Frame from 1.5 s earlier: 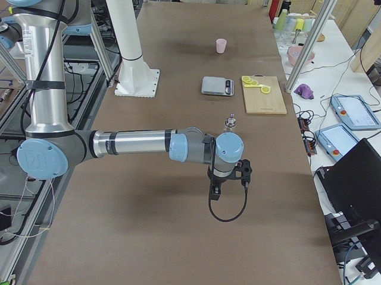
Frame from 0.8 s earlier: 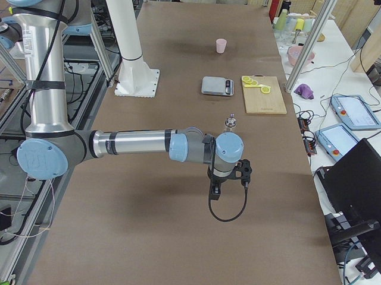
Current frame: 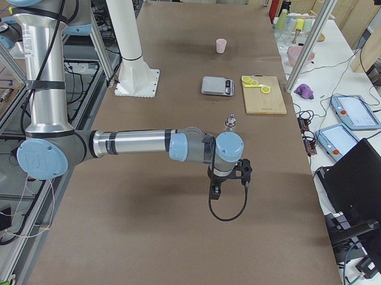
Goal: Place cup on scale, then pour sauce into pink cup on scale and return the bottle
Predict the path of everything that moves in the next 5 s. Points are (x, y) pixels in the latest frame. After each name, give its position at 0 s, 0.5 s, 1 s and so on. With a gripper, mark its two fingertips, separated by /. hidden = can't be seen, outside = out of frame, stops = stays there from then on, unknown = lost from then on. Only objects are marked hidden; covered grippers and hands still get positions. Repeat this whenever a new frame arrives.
robot's left gripper: outside outside outside outside outside outside outside outside outside (221, 9)/(223, 14) (219, 25)/(222, 31)

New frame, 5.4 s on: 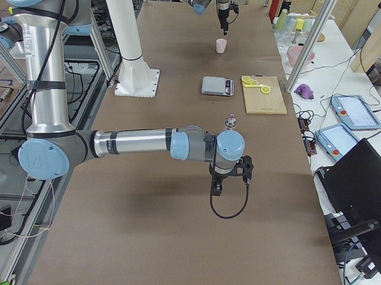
pink plastic cup: (221, 46) (221, 46) (221, 46) (221, 46) (223, 41) (225, 38) (227, 48) (225, 59) (220, 73) (217, 76) (216, 77)
robot's left gripper: (222, 30)/(224, 36) (222, 34)/(225, 40) (220, 37)/(222, 43) (219, 41)/(220, 44) (219, 42)/(220, 42) (223, 34)/(224, 34) (226, 39)/(227, 39) (223, 57)/(223, 58) (217, 70)/(217, 70) (213, 73)/(213, 73) (213, 72)/(215, 74)

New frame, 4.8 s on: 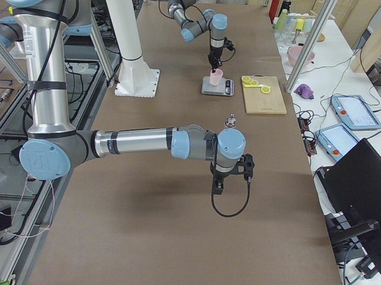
robot's left gripper: (213, 73)/(213, 73) (212, 70)/(217, 75) (210, 65)/(217, 71) (211, 59)/(218, 64) (211, 50)/(217, 56) (211, 47)/(217, 53) (212, 43)/(218, 49) stops
robot's right gripper: (217, 168)/(216, 189) (217, 168)/(216, 189) (217, 168)/(216, 189) (217, 165)/(217, 186) (216, 154)/(217, 174) (209, 135)/(209, 154) (203, 118)/(205, 135) (202, 115)/(203, 130) (199, 118)/(201, 132) (197, 118)/(199, 131) (203, 123)/(205, 137)

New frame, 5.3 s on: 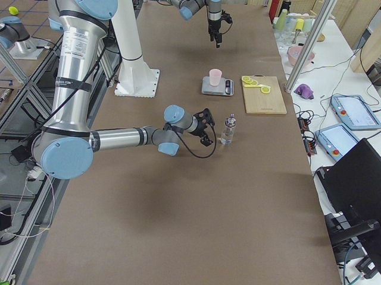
robot's right gripper: (206, 128)/(211, 142) (209, 131)/(215, 144) (211, 130)/(217, 143) (215, 128)/(220, 141) (218, 129)/(223, 141) (219, 130)/(224, 142) (222, 131)/(228, 143) (225, 127)/(231, 139) (227, 126)/(233, 138) (229, 128)/(234, 138) (228, 130)/(233, 139)

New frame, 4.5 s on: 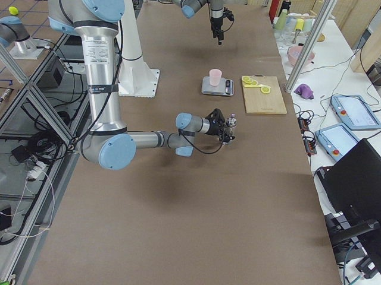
clear glass sauce bottle with metal spout: (229, 131) (233, 129) (238, 128) (243, 124) (246, 111) (250, 99) (241, 93) (229, 88) (221, 85) stops
robot's left gripper: (215, 39)/(220, 45) (215, 39)/(220, 45) (215, 39)/(220, 45) (215, 38)/(220, 45) (216, 38)/(221, 44) (217, 36)/(222, 43) (219, 33)/(224, 39) (222, 29)/(226, 36) stops
robot's right gripper: (229, 127)/(234, 138) (228, 130)/(233, 139) (232, 129)/(236, 138) (243, 123)/(249, 132) (252, 109)/(258, 117) (251, 101)/(257, 106) (239, 94)/(245, 96) (228, 92)/(233, 92) (221, 92)/(225, 90) (219, 91)/(222, 87) (220, 89)/(223, 83)

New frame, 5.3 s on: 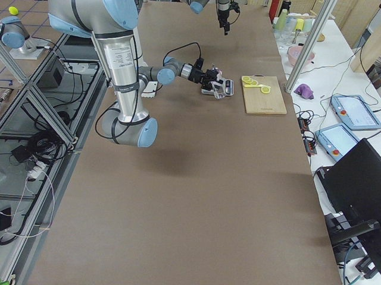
clear glass sauce bottle with metal spout: (218, 84) (219, 85) (220, 87) (222, 88) (223, 89) (224, 88) (224, 86) (223, 82) (222, 78) (222, 78) (226, 84)
robot's right gripper: (220, 90)/(223, 83) (221, 92)/(224, 85) (222, 93)/(225, 86) (224, 94)/(226, 88) (226, 93)/(228, 85) (228, 90)/(228, 81) (228, 88)/(229, 80) (227, 91)/(228, 85) (224, 87)/(226, 85) (224, 82)/(227, 82) (228, 90)/(231, 94)

